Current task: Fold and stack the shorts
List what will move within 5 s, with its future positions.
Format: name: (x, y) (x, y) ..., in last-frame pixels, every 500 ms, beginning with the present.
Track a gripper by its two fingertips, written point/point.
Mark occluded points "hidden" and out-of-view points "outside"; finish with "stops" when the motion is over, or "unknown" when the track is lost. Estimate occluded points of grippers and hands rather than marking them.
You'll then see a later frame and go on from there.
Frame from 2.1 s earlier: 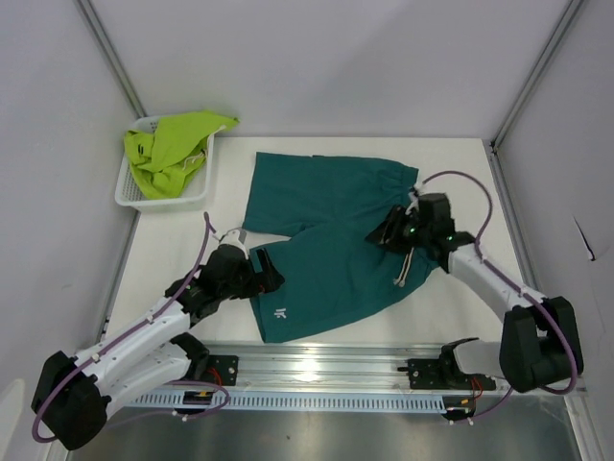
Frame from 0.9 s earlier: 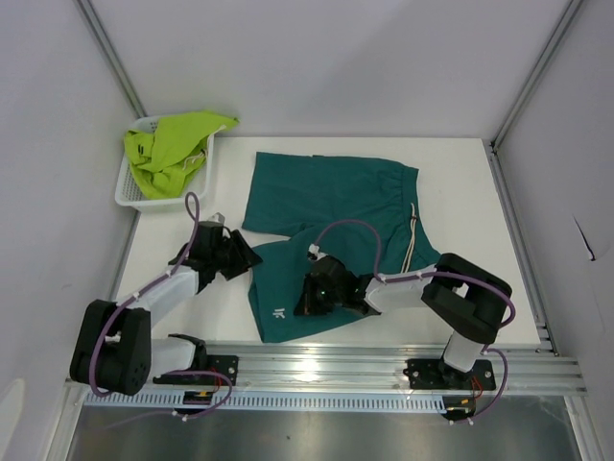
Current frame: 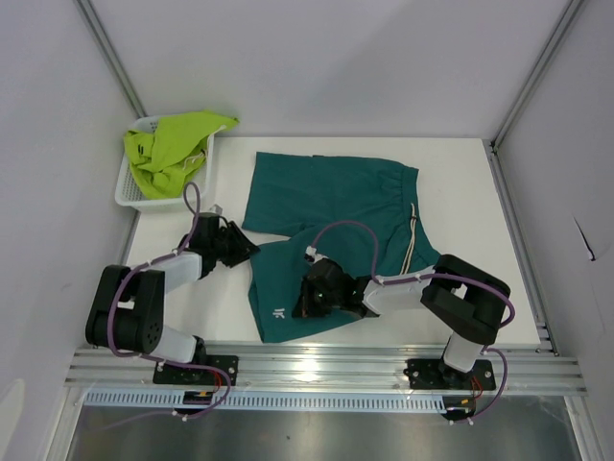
teal shorts: (333, 239) (332, 238) (330, 237) (325, 234) (318, 231) (317, 230) (317, 229) (320, 229) (327, 229) stops
robot's left gripper: (250, 255)/(258, 249) (254, 243)/(254, 243) (247, 242)/(247, 242) (238, 226)/(238, 226) (231, 219)/(231, 219) (220, 227)/(239, 214) (229, 258)/(248, 243) (233, 289)/(250, 275) (245, 288)/(249, 285) (247, 282)/(250, 280) (243, 276)/(250, 271)
robot's right gripper: (293, 314)/(293, 314) (291, 314)/(291, 314) (290, 315)/(290, 315) (285, 305)/(293, 303) (371, 269)/(382, 272) (398, 264)/(413, 275) (402, 262)/(413, 274) (415, 260)/(415, 260) (422, 264)/(422, 264) stops

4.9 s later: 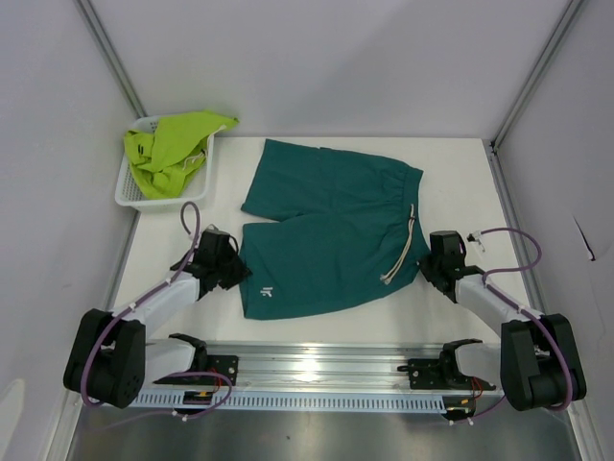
robot's left gripper: (243, 277)/(250, 272) (251, 268)/(251, 267) (247, 267)/(247, 267) (234, 266)/(237, 264) (231, 275)/(252, 264) (234, 309)/(253, 295) (240, 314)/(255, 302) (250, 304)/(260, 293) (249, 303)/(249, 303) (243, 302)/(243, 302) (234, 260)/(234, 260)
robot's right gripper: (423, 263)/(423, 263) (422, 263)/(422, 263) (422, 265)/(422, 265) (422, 267)/(422, 267) (423, 268)/(423, 268) (423, 268)/(423, 268) (422, 267)/(422, 267) (421, 267)/(421, 267) (425, 274)/(425, 274) (428, 285)/(428, 285) (437, 272)/(437, 272)

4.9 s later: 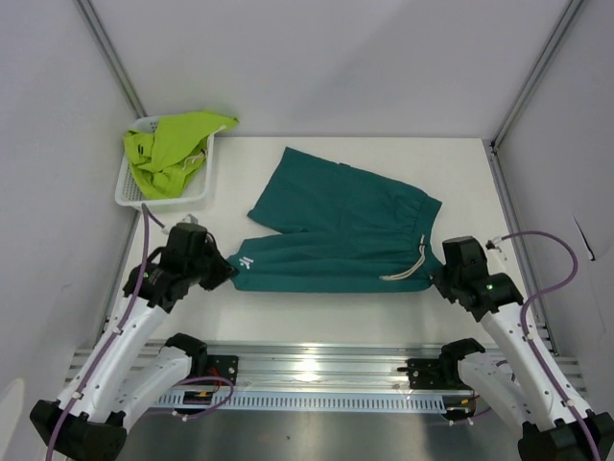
teal shorts: (339, 230) (331, 227) (323, 224) (322, 236) (321, 229) (327, 225) (328, 224) (328, 224) (328, 224) (334, 220) (351, 213)
robot's left gripper: (235, 271)/(235, 271) (229, 226)/(229, 226) (213, 245)/(213, 245) (220, 245)/(220, 245) (228, 201)/(228, 201) (242, 200)/(242, 200) (239, 206)/(239, 206) (231, 221)/(231, 221) (238, 221)/(238, 221) (250, 193)/(250, 193) (249, 194)/(254, 190)
robot's right gripper: (436, 279)/(436, 279) (431, 255)/(431, 255) (424, 268)/(424, 268) (431, 282)/(431, 282) (434, 251)/(434, 251) (441, 235)/(441, 235) (444, 236)/(444, 236) (445, 248)/(445, 248) (443, 247)/(443, 247) (442, 214)/(442, 214) (441, 180)/(441, 180)

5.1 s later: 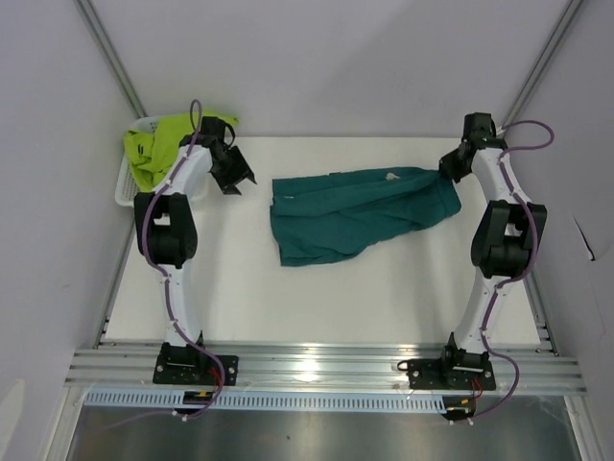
teal shorts: (354, 211) (357, 207) (357, 207) (356, 208) (338, 216) (320, 223) (297, 230) stops
robot's left gripper: (241, 194)/(256, 183) (243, 199)/(268, 184) (257, 197)/(283, 186) (294, 197)/(311, 190) (289, 193)/(304, 184) (273, 201)/(289, 192) (273, 184)/(294, 178) (335, 225)/(356, 228) (343, 256)/(363, 257) stops
robot's right gripper: (441, 174)/(442, 174) (427, 136)/(441, 159) (433, 160)/(433, 160) (425, 159)/(425, 159) (419, 168)/(419, 168) (401, 200)/(401, 200) (371, 200)/(386, 217) (388, 222)/(406, 236) (382, 251)/(400, 267) (379, 261)/(395, 278) (375, 260)/(387, 279)

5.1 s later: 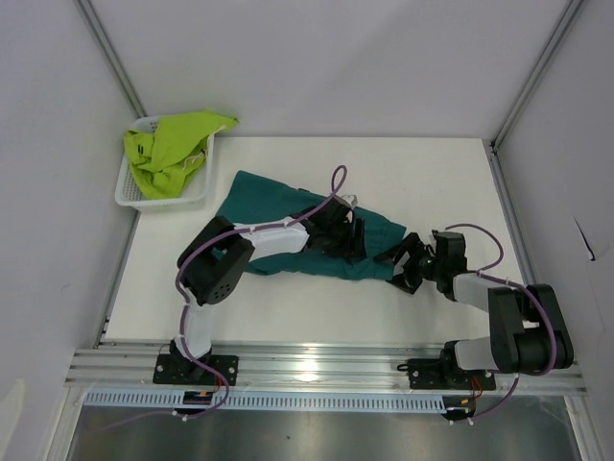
teal shorts: (299, 230) (299, 231) (298, 231) (298, 231) (298, 232) (299, 233) (299, 233) (299, 233) (296, 234) (292, 240) (290, 253)
robot's left gripper: (345, 255)/(365, 257) (345, 254)/(365, 257) (338, 254)/(363, 259) (342, 256)/(360, 261) (360, 265)/(365, 266) (368, 270)/(371, 271) (367, 271)/(370, 271) (366, 270)/(369, 270) (365, 269)/(368, 269) (366, 269)/(368, 269) (367, 275)/(369, 275)
robot's right gripper: (375, 258)/(387, 278) (382, 262)/(391, 276) (387, 268)/(393, 277) (388, 268)/(396, 278) (390, 269)/(395, 277) (391, 268)/(396, 275) (389, 257)/(402, 272) (383, 263)/(395, 280) (378, 254)/(387, 271) (377, 249)/(387, 266) (381, 255)/(387, 265)

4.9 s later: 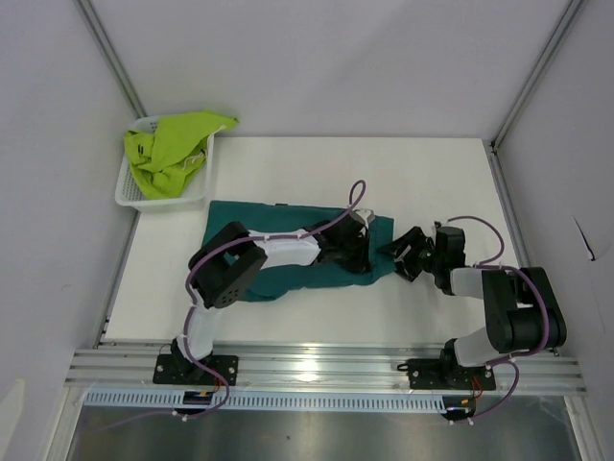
teal shorts: (291, 248) (290, 262) (296, 261) (297, 262) (294, 263) (294, 263) (294, 263) (293, 263) (293, 263) (287, 267) (284, 265)
robot's left gripper: (367, 271)/(369, 272) (368, 279)/(370, 279) (343, 280)/(365, 289) (342, 293)/(361, 313) (337, 275)/(352, 296) (349, 286)/(359, 307) (355, 290)/(356, 292) (352, 290)/(352, 290) (351, 292)/(351, 292) (346, 296)/(346, 296) (342, 288)/(342, 288)
robot's right gripper: (379, 249)/(388, 263) (386, 264)/(388, 266) (392, 276)/(393, 278) (394, 269)/(396, 271) (391, 271)/(393, 273) (391, 270)/(393, 272) (391, 270)/(393, 272) (385, 271)/(393, 280) (380, 274)/(392, 289) (375, 266)/(386, 282) (369, 266)/(381, 285)

